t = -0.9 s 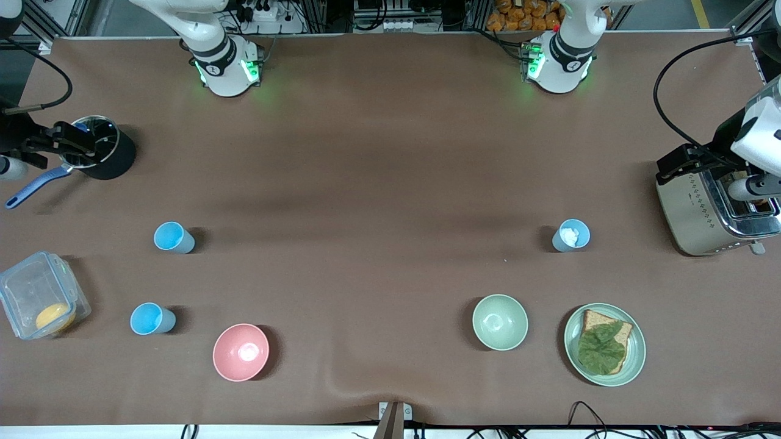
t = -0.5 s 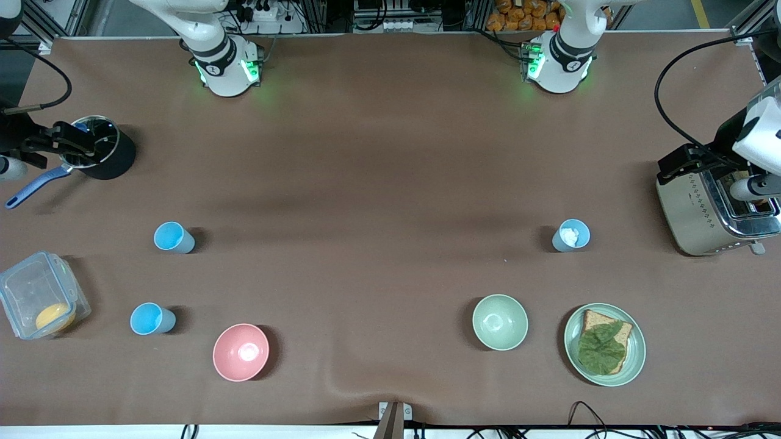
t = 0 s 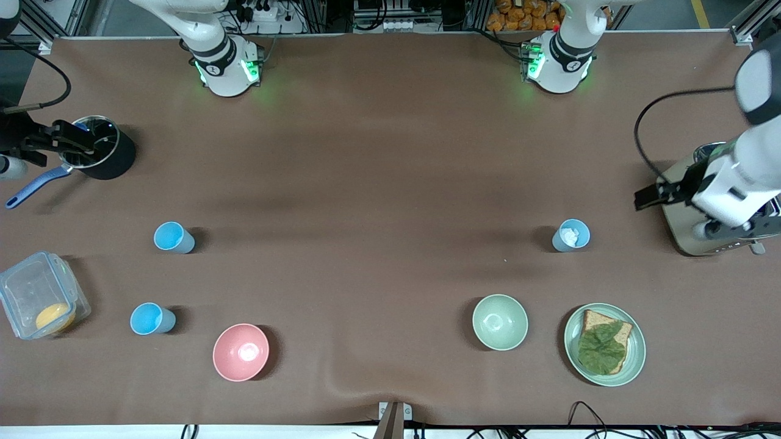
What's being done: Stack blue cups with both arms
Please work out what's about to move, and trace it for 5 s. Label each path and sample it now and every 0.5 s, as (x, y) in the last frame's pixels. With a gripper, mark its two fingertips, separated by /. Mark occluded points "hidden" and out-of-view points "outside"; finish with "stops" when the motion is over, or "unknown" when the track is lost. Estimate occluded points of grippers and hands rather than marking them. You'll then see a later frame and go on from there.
blue cup: (173, 238) (173, 238) (173, 238) (173, 238) (173, 238) (173, 238) (174, 234) (184, 224) (217, 217) (257, 210) (316, 205)
blue cup with white contents: (571, 235) (571, 235) (571, 235) (571, 235) (564, 236) (519, 239) (446, 230) (383, 213) (369, 200) stops
robot's left gripper: (639, 205)/(684, 201) (604, 238)/(641, 234) (584, 238)/(618, 234) (572, 238)/(598, 235) (573, 238)/(575, 237) (531, 241)/(532, 241) (458, 232)/(459, 232) (394, 211)/(395, 211) (378, 199)/(384, 199) (385, 200)/(419, 194) (537, 202)/(580, 186)
robot's right gripper: (49, 162)/(98, 157) (43, 170)/(91, 159) (75, 206)/(115, 197) (110, 240)/(143, 234) (133, 237)/(163, 232) (145, 237)/(169, 232) (159, 235)/(160, 235) (166, 226)/(168, 226) (201, 217)/(203, 217) (244, 208)/(245, 208) (304, 200)/(306, 201)

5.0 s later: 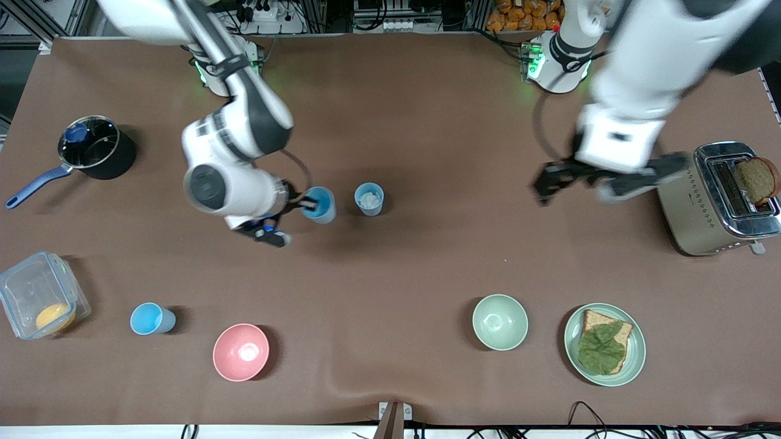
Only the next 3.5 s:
blue cup: (318, 205) (367, 182) (370, 186) (370, 192) stops
robot's left gripper: (543, 202)/(585, 185) (637, 185)/(688, 176) (654, 174)/(708, 169) (654, 168)/(707, 163) stops
robot's right gripper: (307, 200)/(308, 200) (356, 175)/(358, 176) (357, 179)/(358, 179) (338, 183)/(356, 189) (224, 204)/(258, 208) (134, 207)/(169, 206) (81, 184)/(126, 182) (76, 175)/(122, 174)

